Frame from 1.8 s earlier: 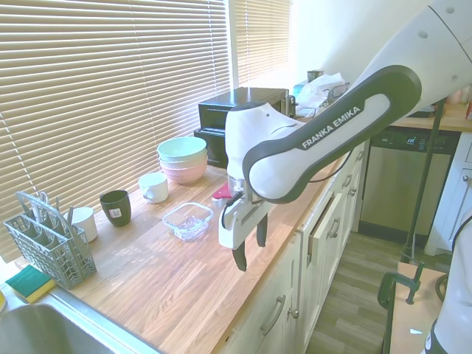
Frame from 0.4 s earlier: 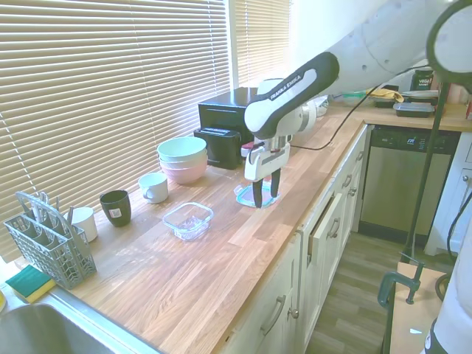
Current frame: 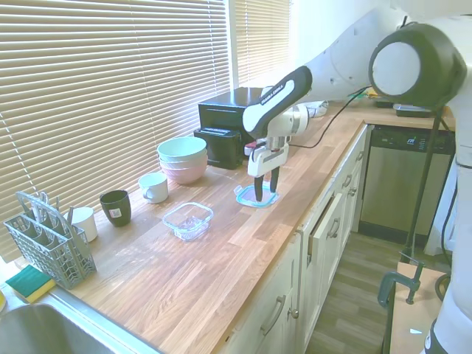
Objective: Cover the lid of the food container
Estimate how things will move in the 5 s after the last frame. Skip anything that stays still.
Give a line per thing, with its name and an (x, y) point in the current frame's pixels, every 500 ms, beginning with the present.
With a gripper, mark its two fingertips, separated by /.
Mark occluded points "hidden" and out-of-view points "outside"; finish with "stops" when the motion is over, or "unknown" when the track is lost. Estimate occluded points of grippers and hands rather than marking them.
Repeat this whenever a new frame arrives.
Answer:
clear lid with blue rim: (257, 195) (257, 195) (257, 195) (257, 195) (256, 196) (255, 197) (255, 198) (254, 199) (251, 200) (246, 192) (246, 182)
robot gripper: (259, 201)/(273, 192) (263, 196)/(277, 188) (263, 192)/(276, 186) (258, 190)/(270, 185) (251, 189)/(264, 185) (249, 190)/(262, 185) (254, 189)/(263, 186) (259, 189)/(263, 187) (257, 190)/(260, 189) (251, 174)/(254, 173) (245, 161)/(249, 161)

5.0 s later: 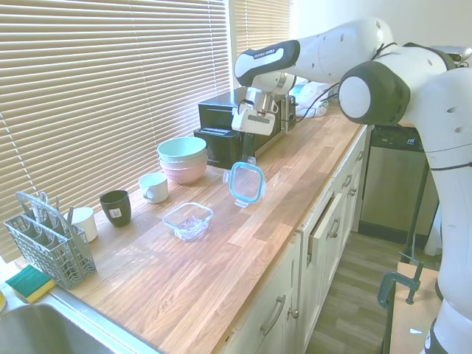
clear lid with blue rim: (246, 182) (232, 181) (219, 179) (214, 179) (212, 173) (210, 175) (208, 177) (205, 180) (204, 181) (204, 181) (198, 186)
robot gripper: (245, 161)/(249, 161) (230, 160)/(234, 159) (215, 159)/(219, 157) (209, 158)/(214, 157) (206, 153)/(211, 151) (204, 154)/(209, 153) (202, 156)/(207, 155) (198, 159)/(203, 157) (197, 160)/(201, 158) (196, 161)/(201, 159) (187, 169)/(191, 166)

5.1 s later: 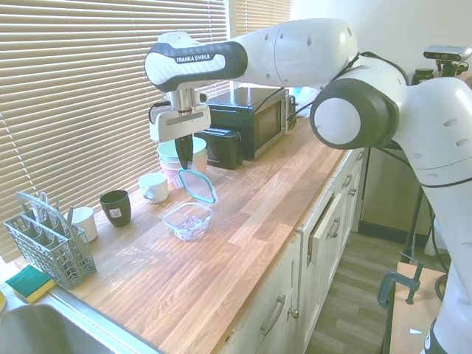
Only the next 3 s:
clear lid with blue rim: (197, 186) (191, 194) (185, 205) (182, 214) (181, 218) stops
robot gripper: (185, 170)/(190, 167) (174, 185)/(177, 182) (163, 203)/(166, 200) (157, 217)/(161, 213) (156, 224)/(160, 221) (154, 228)/(163, 221) (151, 223)/(168, 210)

